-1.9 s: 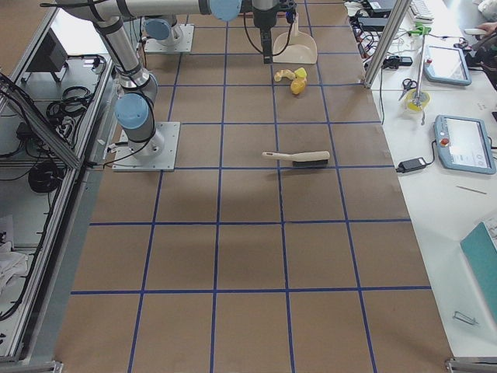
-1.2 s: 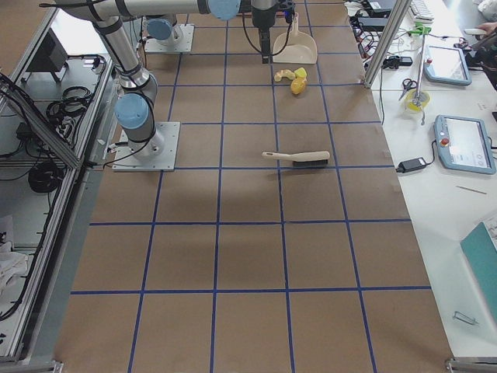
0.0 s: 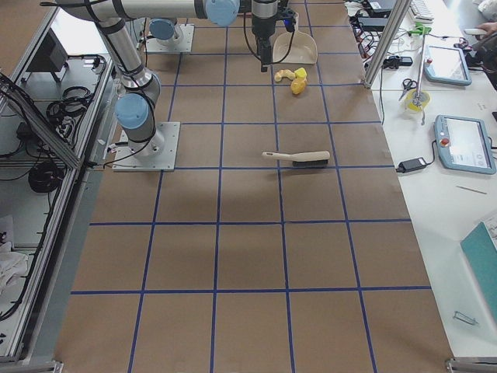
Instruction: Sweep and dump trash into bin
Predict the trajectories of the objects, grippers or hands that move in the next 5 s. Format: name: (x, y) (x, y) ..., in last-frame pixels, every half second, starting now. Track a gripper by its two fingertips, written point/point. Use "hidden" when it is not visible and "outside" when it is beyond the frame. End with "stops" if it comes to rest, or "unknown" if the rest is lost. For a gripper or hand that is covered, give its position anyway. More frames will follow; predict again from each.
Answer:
robot's left gripper: outside/(279, 5) (295, 6)/(290, 16) (301, 10)/(290, 18) (303, 19)/(288, 22) (301, 24)/(286, 25) (301, 25)/(288, 26) (301, 25)/(291, 26) stops
robot's right gripper: (260, 56)/(264, 71) (260, 81)/(265, 98) (266, 112)/(270, 130) (272, 135)/(274, 154) (275, 144)/(276, 163) (274, 150)/(277, 168) (275, 147)/(278, 165) (275, 148)/(279, 164) (274, 150)/(278, 164) (274, 152)/(276, 164) (274, 157)/(275, 163)

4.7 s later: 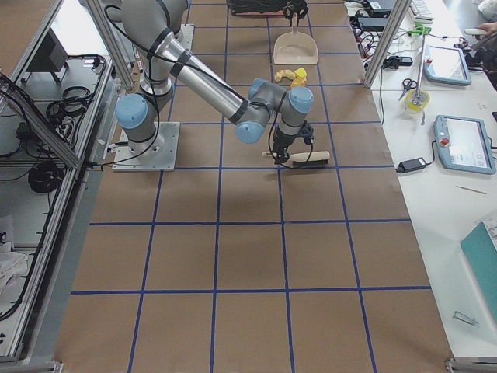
beige hand brush: (301, 158) (303, 147) (305, 137) (305, 126) (298, 112) (291, 99) (285, 87) (283, 81) (281, 75) (283, 68) (283, 59)
pale croissant piece: (284, 75) hidden hidden hidden hidden hidden (285, 74) (286, 73) (288, 72) (289, 64) hidden
yellow sponge piece: (301, 73) hidden hidden hidden hidden hidden (301, 73) (301, 72) (302, 70) (306, 61) (308, 55)
orange-yellow food lump: (298, 85) hidden hidden hidden hidden hidden (298, 83) (300, 80) (301, 77) (305, 68) (309, 63)
robot's right gripper: (274, 153)/(276, 164) (274, 158)/(275, 163) (278, 147)/(278, 152) (280, 118)/(280, 123) (272, 95)/(272, 99) (265, 83)/(264, 87) (261, 81)/(260, 85) (259, 78)/(258, 81) (259, 68)/(258, 71) (262, 61)/(261, 65) (262, 54)/(261, 58)

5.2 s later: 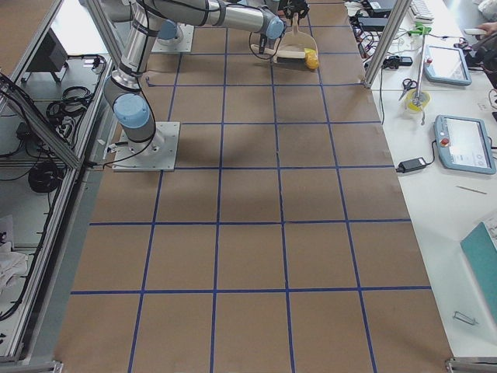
beige hand brush: (283, 54) (284, 49) (286, 44) (290, 43) (299, 52) (307, 62) (312, 69) (313, 70) (310, 66) (305, 62) (301, 57)
robot's right gripper: (262, 51)/(261, 54) (262, 43)/(261, 47) (261, 34)/(260, 38) (268, 39)/(267, 42) (279, 53)/(279, 57) (286, 66)/(286, 69) (290, 70)/(291, 73) (290, 71)/(291, 74) (288, 67)/(289, 70) (283, 64)/(284, 67) (277, 56)/(278, 59)

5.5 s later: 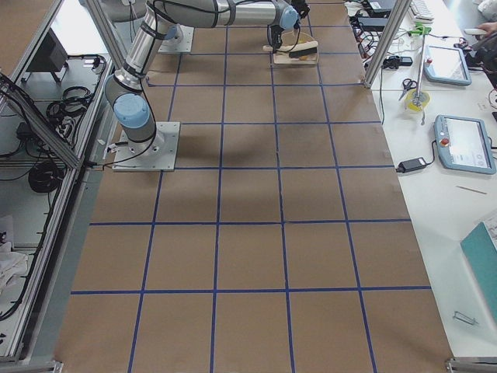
beige hand brush: (296, 49) (304, 51) (305, 78) (305, 108) (305, 129) (305, 140) (306, 150) (306, 152) (306, 153) (304, 155) (301, 156)
beige dustpan: (296, 46) (296, 46) (295, 33) (295, 19) (294, 11) hidden hidden hidden hidden hidden hidden
pale croissant piece: hidden (292, 47) (289, 34) (286, 21) (284, 13) hidden hidden hidden hidden hidden hidden
yellow sponge piece: hidden (301, 45) (298, 34) (295, 21) (294, 14) hidden hidden hidden hidden hidden hidden
orange-yellow food lump: hidden (308, 48) (306, 36) (304, 22) (302, 15) hidden hidden hidden hidden hidden hidden
robot's left gripper: (299, 26)/(293, 26) (299, 26)/(293, 26) (299, 26)/(294, 26) (294, 16)/(288, 16) outside outside outside outside outside outside outside
robot's right gripper: (274, 50)/(275, 53) (281, 51)/(281, 54) (284, 62)/(285, 65) (277, 102)/(277, 106) (276, 124)/(276, 128) (276, 137)/(276, 142) (279, 146)/(279, 151) (281, 148)/(281, 153) stops

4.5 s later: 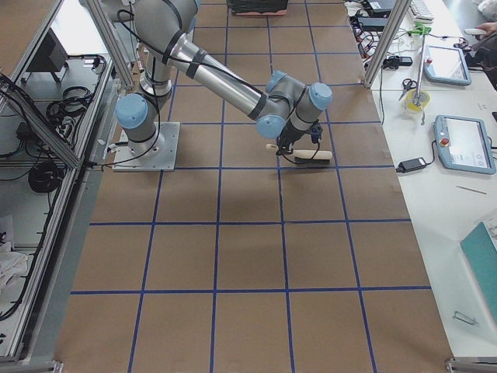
beige dustpan: hidden hidden hidden hidden hidden hidden (304, 16) (304, 26) (306, 41) (300, 46) (297, 47)
robot's left gripper: outside outside outside outside outside outside outside (306, 15)/(300, 15) (309, 25)/(303, 25) (304, 26)/(298, 25) (299, 28)/(294, 27)
robot's right gripper: (277, 150)/(278, 155) (277, 149)/(278, 155) (278, 146)/(279, 156) (284, 126)/(285, 144) (282, 91)/(285, 108) (276, 64)/(281, 79) (273, 55)/(278, 70) stops

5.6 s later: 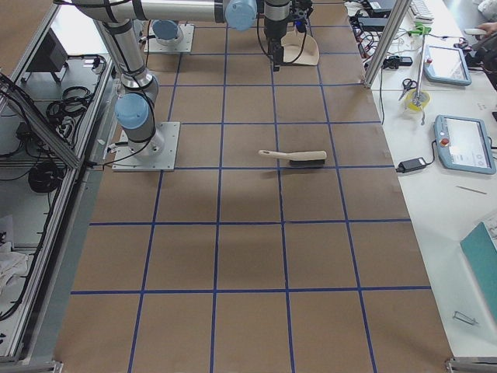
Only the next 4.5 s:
robot's left gripper: (301, 27)/(295, 26) (301, 27)/(295, 27) (307, 20)/(292, 21) (298, 2)/(282, 5) outside outside outside outside outside outside

